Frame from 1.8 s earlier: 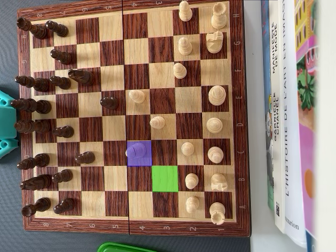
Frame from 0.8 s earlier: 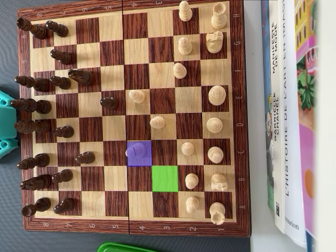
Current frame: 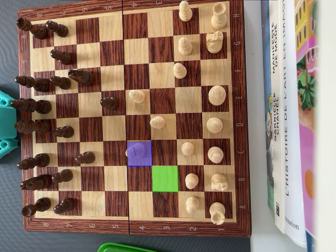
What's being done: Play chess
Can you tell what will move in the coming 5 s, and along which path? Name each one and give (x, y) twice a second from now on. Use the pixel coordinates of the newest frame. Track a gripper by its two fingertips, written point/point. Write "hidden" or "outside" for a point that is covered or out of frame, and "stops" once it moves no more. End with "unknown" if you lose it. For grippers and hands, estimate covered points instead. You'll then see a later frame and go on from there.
gripper: outside outside outside outside outside outside (71, 138)/(70, 147) (75, 135)/(74, 142) (97, 137)/(97, 144) (120, 138)/(119, 149) (124, 145)/(122, 157)

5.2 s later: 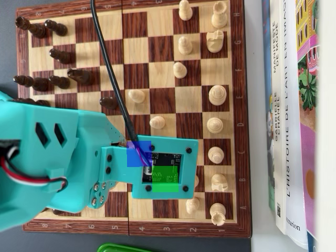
white chess bishop: hidden hidden hidden hidden hidden hidden hidden (148, 160) (160, 172) (165, 176) (164, 179)
gripper: (124, 145)/(122, 157) (126, 140)/(124, 154) (131, 140)/(129, 154) (131, 140)/(129, 153) (131, 140)/(129, 149) (130, 142)/(129, 150) (132, 142)/(131, 148) (139, 155)/(138, 161) (153, 166)/(152, 172) (160, 171)/(159, 176) (159, 173)/(158, 180)

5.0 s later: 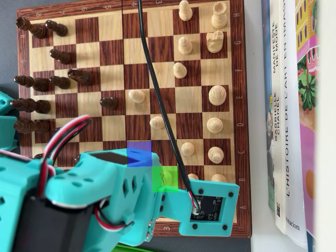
gripper: (159, 173)/(158, 180) (160, 173)/(157, 186) (152, 176)/(148, 191) (113, 163)/(110, 180) (90, 138)/(88, 154) (98, 122)/(97, 138) (97, 118)/(97, 132) (102, 110)/(102, 124) (114, 102)/(115, 117) (98, 88)/(99, 107) outside

